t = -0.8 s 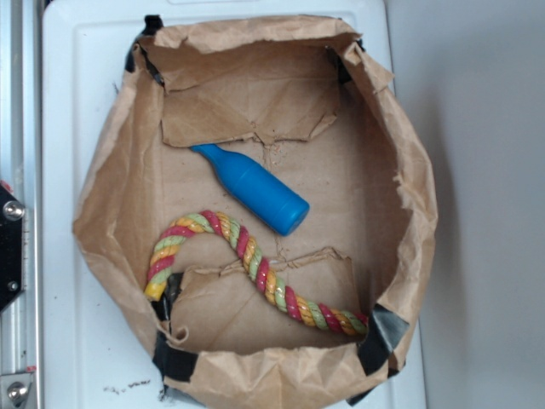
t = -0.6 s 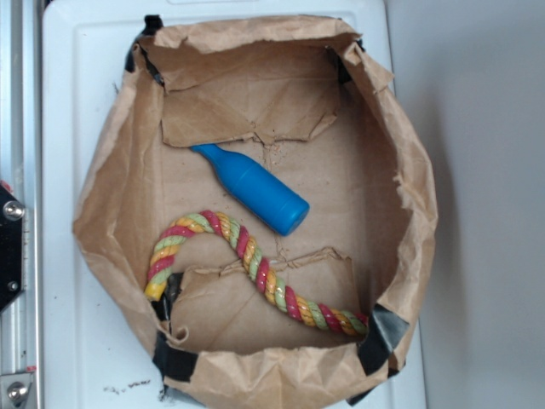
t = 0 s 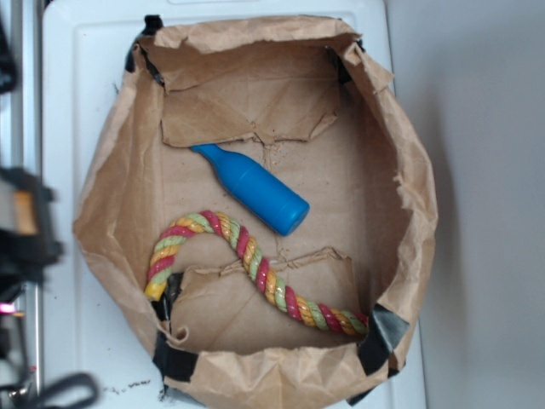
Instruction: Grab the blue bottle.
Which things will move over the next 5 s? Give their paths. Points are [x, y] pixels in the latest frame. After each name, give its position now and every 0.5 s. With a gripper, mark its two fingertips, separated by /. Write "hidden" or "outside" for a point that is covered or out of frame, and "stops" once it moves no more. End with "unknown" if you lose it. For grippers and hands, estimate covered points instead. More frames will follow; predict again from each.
black robot gripper: [30, 200]/[21, 277] [188, 201]/[169, 290] [255, 183]/[226, 268] [302, 155]/[268, 229] [311, 149]/[277, 222] [273, 149]/[238, 218] [256, 147]/[222, 214] [269, 148]/[235, 213] [270, 155]/[237, 218] [262, 164]/[235, 221] [271, 178]/[247, 226]

